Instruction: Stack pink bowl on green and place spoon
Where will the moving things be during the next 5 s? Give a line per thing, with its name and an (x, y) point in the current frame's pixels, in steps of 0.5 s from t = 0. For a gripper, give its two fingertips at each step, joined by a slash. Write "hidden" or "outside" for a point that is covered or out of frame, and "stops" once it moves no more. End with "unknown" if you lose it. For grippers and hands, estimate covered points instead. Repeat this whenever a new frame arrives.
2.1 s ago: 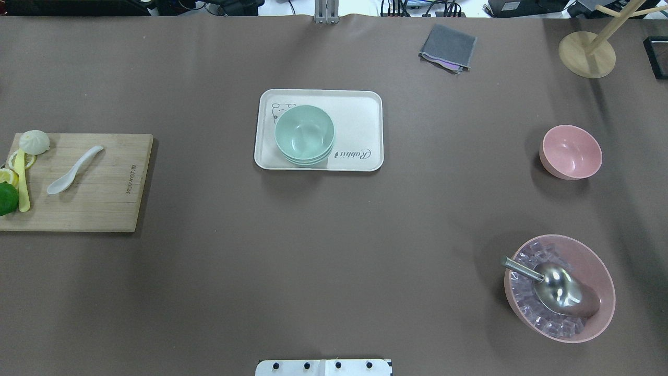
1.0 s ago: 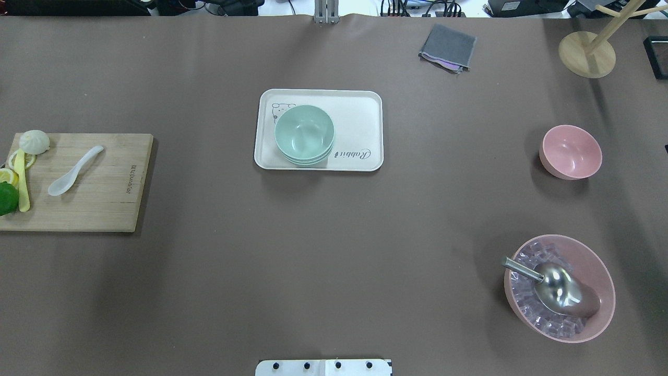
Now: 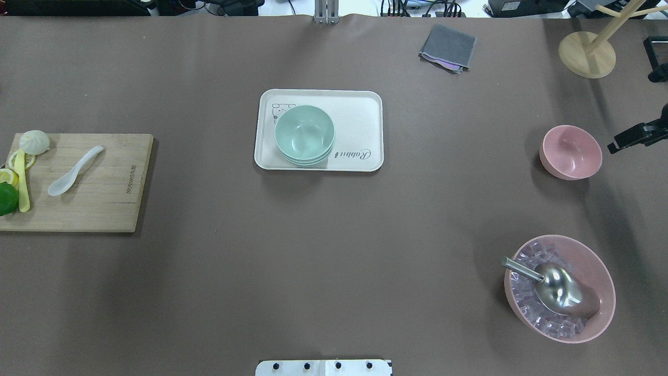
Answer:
small pink bowl: (571, 153) (571, 153) (570, 152) (560, 146) (523, 128) (399, 125) (322, 130) (303, 138) (302, 137) stops
robot's left gripper: outside outside outside outside outside/(18, 144) (19, 143)/(53, 159) (29, 147)/(60, 163) (38, 149)/(69, 165) (49, 155)/(79, 171) (65, 152)/(92, 166) (70, 158)/(92, 169)
robot's right gripper: (609, 151)/(641, 144) (582, 151)/(611, 146) (582, 154)/(598, 151) (579, 145)/(580, 145) (523, 116)/(525, 116) (413, 128)/(415, 129) (343, 142)/(345, 142) (333, 152)/(335, 153) (333, 151)/(334, 151) (329, 148)/(338, 151) (322, 133)/(358, 148)

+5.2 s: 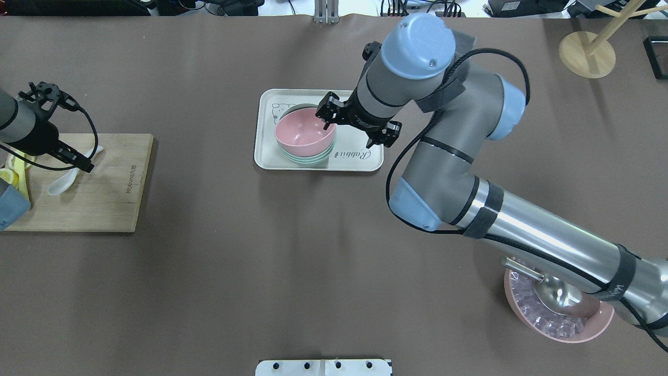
white ceramic spoon: (74, 171) (77, 174) (154, 150) (239, 124) (273, 118) (300, 118) stops
robot's left gripper: (72, 160)/(91, 170) (85, 165)/(90, 167) (136, 140)/(138, 141) (240, 107)/(243, 107) (294, 86)/(296, 85) (285, 105)/(305, 104) (165, 103)/(204, 106) outside/(28, 120) outside outside outside
robot's right gripper: (338, 124)/(376, 140) (379, 106)/(418, 123) (442, 89)/(481, 105) (511, 91)/(549, 102) (527, 98)/(565, 108) (531, 102)/(569, 112) (556, 111)/(594, 116) (627, 120)/(664, 115) (650, 126)/outside (653, 130)/outside (657, 136)/outside

